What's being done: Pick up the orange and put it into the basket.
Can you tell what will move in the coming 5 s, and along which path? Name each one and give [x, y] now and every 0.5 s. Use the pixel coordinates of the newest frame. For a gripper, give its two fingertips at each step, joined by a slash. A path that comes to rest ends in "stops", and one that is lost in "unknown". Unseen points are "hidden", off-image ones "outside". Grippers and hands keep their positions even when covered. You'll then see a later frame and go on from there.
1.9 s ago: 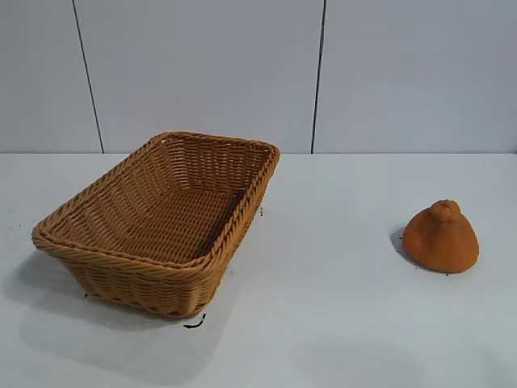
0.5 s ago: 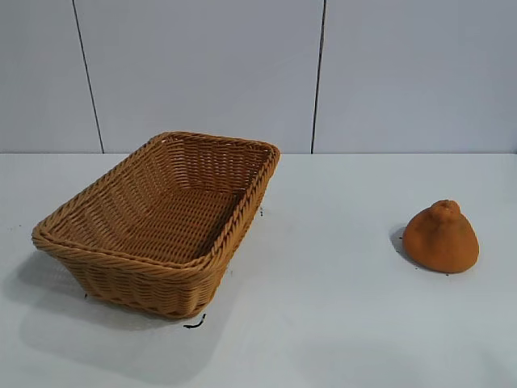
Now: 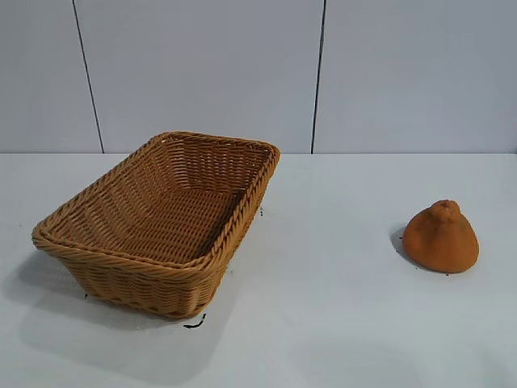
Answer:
brown wicker basket: [159, 223] [159, 223] [159, 223] [159, 223] [159, 223] [159, 223] [159, 223] [159, 223] [160, 223] [162, 215] [175, 178]
left gripper: outside outside outside [74, 87]/[0, 129] [102, 149]/[0, 202] [136, 172]/[38, 246] [143, 214]/[60, 291] [144, 258]/[74, 334] [129, 269]/[98, 316] [111, 252]/[104, 278] [94, 202]/[87, 224]

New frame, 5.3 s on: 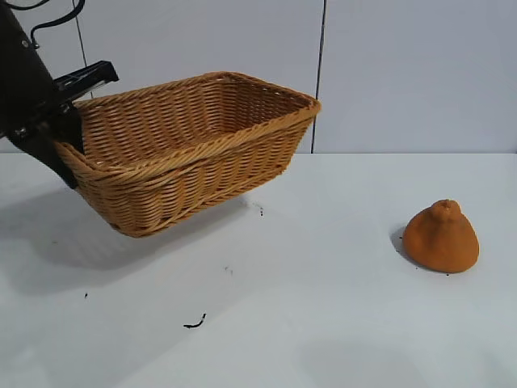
brown wicker basket: [185, 150] [201, 178] [211, 211] [214, 232] stops
left gripper: [83, 168]/[75, 188] [97, 181]/[80, 180] [108, 206]/[86, 194] [119, 231]/[87, 221] [139, 233]/[74, 240] [126, 187]/[43, 201] [87, 116]/[6, 124] [29, 128]/[0, 136] outside outside outside

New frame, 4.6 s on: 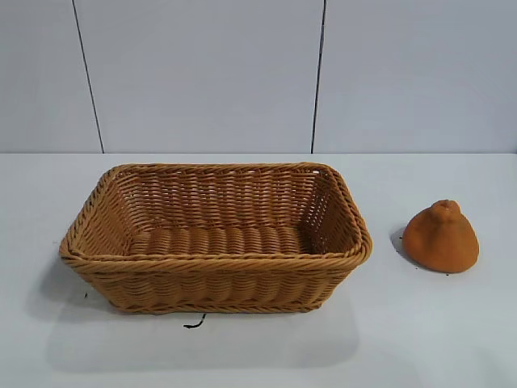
orange with knobbed top: [441, 238] [441, 238] [441, 238] [441, 238] [441, 238] [441, 238] [441, 238] [441, 238] [444, 231] [459, 185] [458, 120]
right gripper: outside outside outside outside outside [452, 156]/[515, 164] [410, 207]/[485, 215] [403, 234]/[480, 239] [427, 235]/[470, 228] [455, 192]/[481, 177] [453, 126]/[482, 111]

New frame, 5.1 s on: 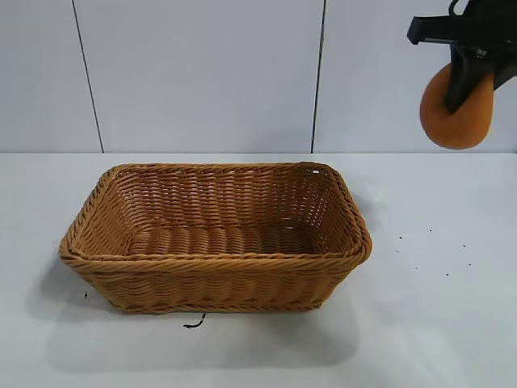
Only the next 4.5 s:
orange with knobbed top: [456, 106] [332, 111] [239, 168] [225, 226] [223, 233] stops
right gripper: [451, 112]/[480, 96] [328, 120]/[354, 102] [237, 179]/[260, 160] [216, 216]/[246, 200] [190, 150]/[258, 139] [249, 107]/[324, 100] [377, 93]/[452, 93] [433, 112]/[509, 115] outside outside

